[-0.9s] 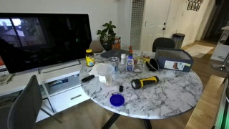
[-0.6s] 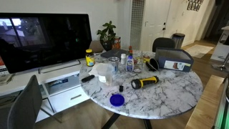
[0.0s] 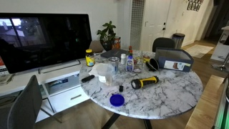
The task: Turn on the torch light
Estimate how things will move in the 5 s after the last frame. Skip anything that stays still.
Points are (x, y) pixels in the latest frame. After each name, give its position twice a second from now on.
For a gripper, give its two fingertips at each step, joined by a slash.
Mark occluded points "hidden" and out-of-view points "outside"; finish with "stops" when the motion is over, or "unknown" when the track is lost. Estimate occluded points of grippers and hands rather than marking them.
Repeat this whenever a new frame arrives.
gripper: (217, 5)/(219, 0) (196, 10)/(202, 6) (174, 25)/(180, 23) (164, 41)/(170, 43) (162, 42)/(169, 44) (150, 52)/(157, 55) (142, 62)/(144, 63) (142, 69)/(142, 69) (141, 72)/(141, 72) (142, 73)/(142, 73) (142, 75)/(142, 75)

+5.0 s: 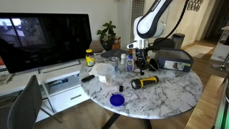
gripper: (142, 75)/(142, 75) (141, 77)/(141, 77) (141, 78)/(141, 78) (142, 79)/(142, 79) (141, 79)/(141, 79) (141, 79)/(141, 79) (141, 79)/(142, 79) (142, 78)/(142, 78) (143, 77)/(144, 77) (145, 73)/(145, 74) (146, 61)/(149, 62)

